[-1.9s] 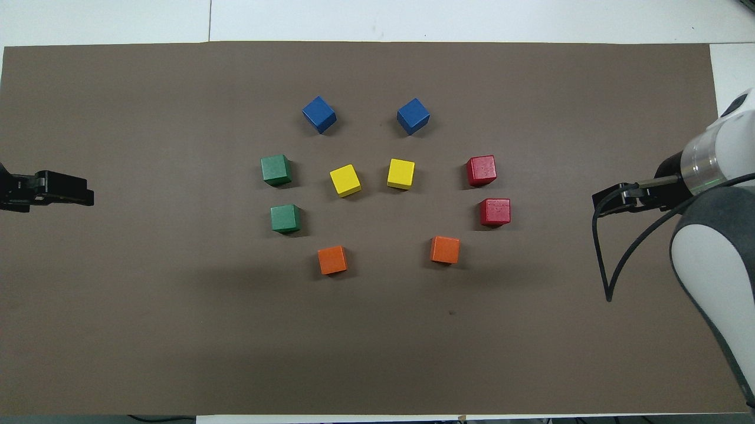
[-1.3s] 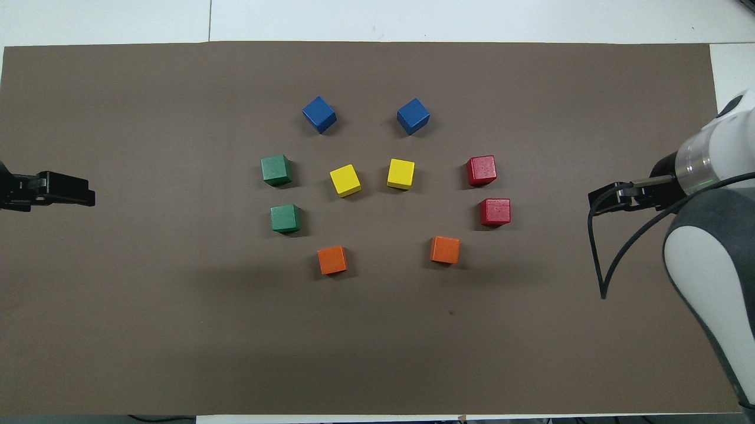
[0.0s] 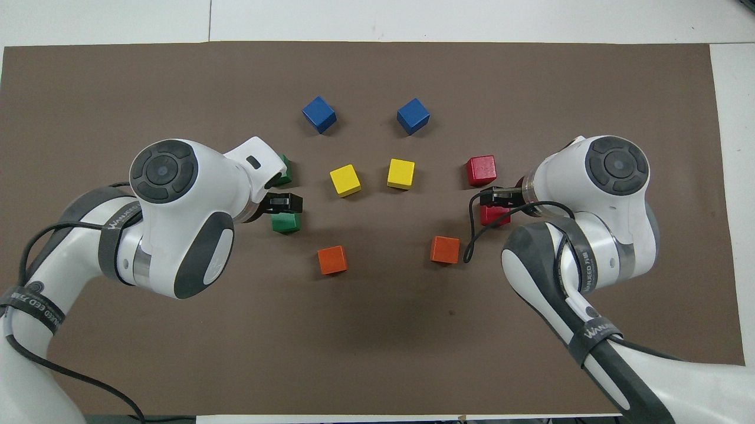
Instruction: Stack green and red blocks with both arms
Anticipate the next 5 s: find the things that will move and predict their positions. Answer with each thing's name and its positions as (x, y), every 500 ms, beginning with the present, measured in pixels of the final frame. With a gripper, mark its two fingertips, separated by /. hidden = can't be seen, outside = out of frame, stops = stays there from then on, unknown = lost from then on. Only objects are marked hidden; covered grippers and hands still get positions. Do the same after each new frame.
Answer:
green block: (284, 218) (284, 218) (284, 218) (284, 218) (284, 218) (248, 217) (167, 214) (90, 212) (108, 223) (116, 228) (119, 228)
red block: (495, 212) (495, 212) (495, 212) (501, 211) (528, 193) (585, 177) (586, 182) (586, 187) stops
robot's left gripper: (289, 205)/(244, 205) (296, 207)/(253, 208) (303, 210)/(262, 212) (307, 215)/(267, 217) (299, 218)/(275, 219) (279, 207)/(255, 210) (153, 195)/(124, 201) (109, 217)/(81, 219) (130, 226)/(105, 228) stops
robot's right gripper: (535, 202)/(491, 200) (531, 205)/(488, 203) (523, 212)/(482, 210) (514, 215)/(489, 214) (571, 181)/(546, 184) (606, 178)/(582, 182) (601, 185)/(577, 189) (603, 189)/(579, 193) (603, 188)/(580, 192) (614, 187)/(574, 194) (633, 166)/(585, 172)

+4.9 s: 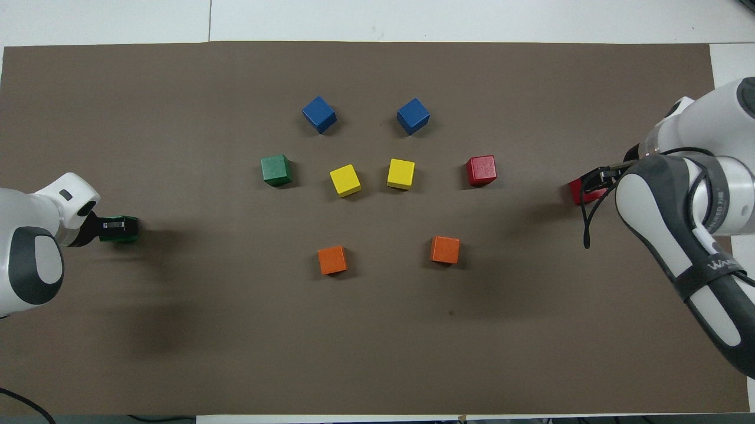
green block: (276, 170) (276, 170) (276, 170) (276, 170) (276, 170) (276, 170) (276, 170) (276, 170) (228, 160) (126, 177) (80, 209)
red block: (481, 170) (481, 170) (481, 170) (481, 170) (481, 170) (515, 160) (564, 156) (604, 165) (604, 176) (602, 182) (602, 184)
robot's left gripper: (131, 228)/(107, 230) (138, 230)/(100, 232) (110, 197)/(64, 197) (199, 156)/(150, 158) (266, 156)/(222, 157) (282, 148)/(240, 151) (294, 161)/(254, 163) (287, 163)/(263, 164) (265, 153)/(240, 155) (137, 168)/(108, 171) (94, 201)/(67, 204)
robot's right gripper: (636, 175)/(589, 181) (568, 159)/(520, 163) (522, 154)/(478, 157) (505, 157)/(463, 161) (498, 169)/(464, 172) (529, 159)/(503, 161) (613, 163)/(587, 169) (623, 170)/(598, 176) (614, 178)/(590, 183) (613, 184)/(589, 190) (616, 188)/(591, 194)

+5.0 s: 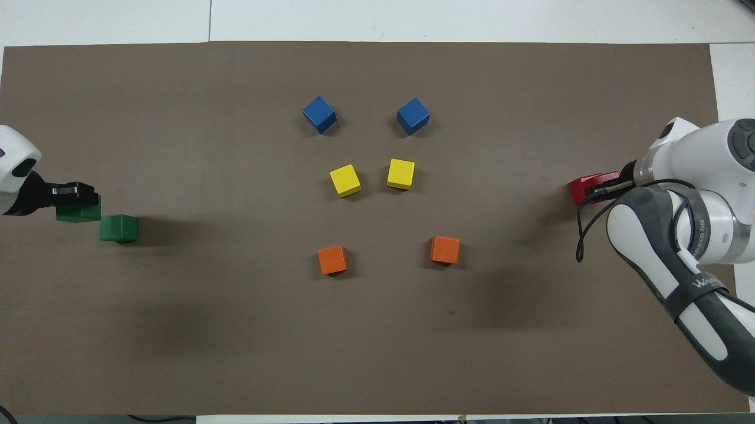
green block: (79, 207) (91, 220) (96, 220) stops
robot's left gripper: (91, 198)/(65, 202) (104, 211)/(78, 215) (110, 212)/(84, 215) (111, 212)/(85, 215) (111, 213)/(84, 214) (116, 213)/(71, 214) (91, 195)/(42, 195) (85, 173)/(30, 179) (62, 186)/(3, 193) (70, 194)/(9, 198) (67, 197)/(5, 202)
robot's right gripper: (616, 188)/(591, 194) (616, 185)/(591, 190) (615, 185)/(591, 191) (614, 186)/(590, 192) (614, 186)/(590, 192) (614, 186)/(590, 192) (619, 181)/(586, 189) (625, 182)/(583, 191) (651, 177)/(602, 187) (693, 177)/(633, 188) (696, 178)/(636, 189)

